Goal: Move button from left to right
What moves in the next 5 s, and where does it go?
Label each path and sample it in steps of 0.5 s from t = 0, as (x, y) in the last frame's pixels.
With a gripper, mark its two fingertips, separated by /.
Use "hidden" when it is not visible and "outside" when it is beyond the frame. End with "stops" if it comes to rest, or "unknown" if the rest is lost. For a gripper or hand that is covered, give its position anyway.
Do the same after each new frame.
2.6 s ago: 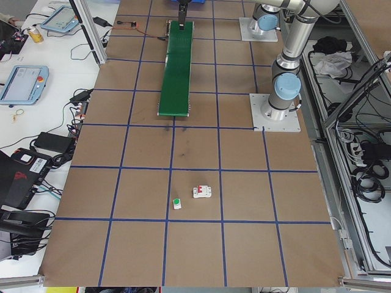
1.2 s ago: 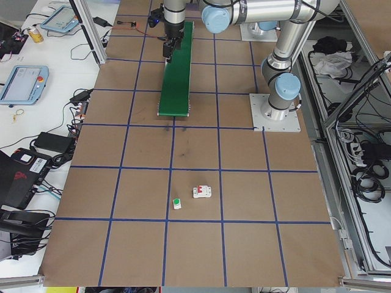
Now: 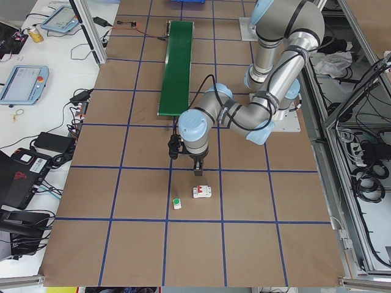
green push button with white body: (177, 204) (177, 204) (177, 204) (177, 204) (177, 204) (177, 204) (176, 203) (175, 200) (173, 197) (172, 173) (171, 137)
right gripper: (199, 176)/(198, 165) (189, 199)/(189, 187) (181, 217)/(181, 203) (179, 217)/(179, 203) (176, 217)/(176, 203) (175, 217)/(175, 203) (174, 215)/(174, 203) (173, 210)/(173, 200) (171, 206)/(172, 198) (171, 180)/(171, 174) (173, 140)/(169, 136)

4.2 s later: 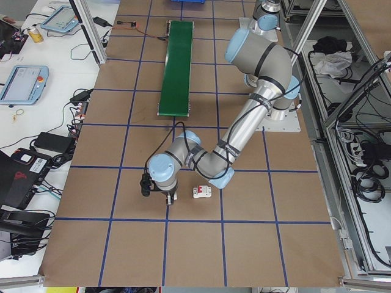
green push button with white body: (173, 195) (172, 159) (171, 122) (171, 95) (173, 90) (174, 86) (176, 90) (176, 89) (177, 88) hidden hidden
right gripper: (170, 204)/(172, 197) (172, 164)/(170, 159) (173, 124)/(169, 121) (175, 94)/(168, 93) (176, 89)/(169, 88) (178, 85)/(171, 85) (179, 89)/(172, 89) (183, 94)/(171, 93) (185, 98)/(168, 95) (186, 91)/(169, 87) (185, 72)/(175, 66)

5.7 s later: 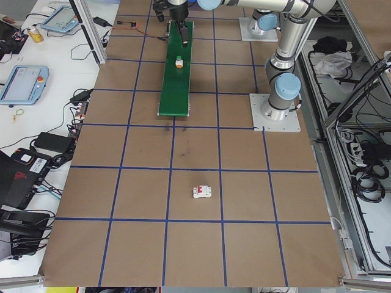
green push button with white body: (179, 62) (180, 55) (180, 49) (181, 44) (181, 39) (182, 34) (182, 29) hidden hidden hidden hidden
right gripper: (185, 46)/(183, 38) (183, 34)/(182, 28) (181, 25)/(181, 20) stops
left gripper: outside outside (176, 19)/(176, 14) (176, 21)/(176, 15) (175, 22)/(176, 17) (176, 25)/(177, 19) (179, 27)/(179, 23) outside outside outside outside

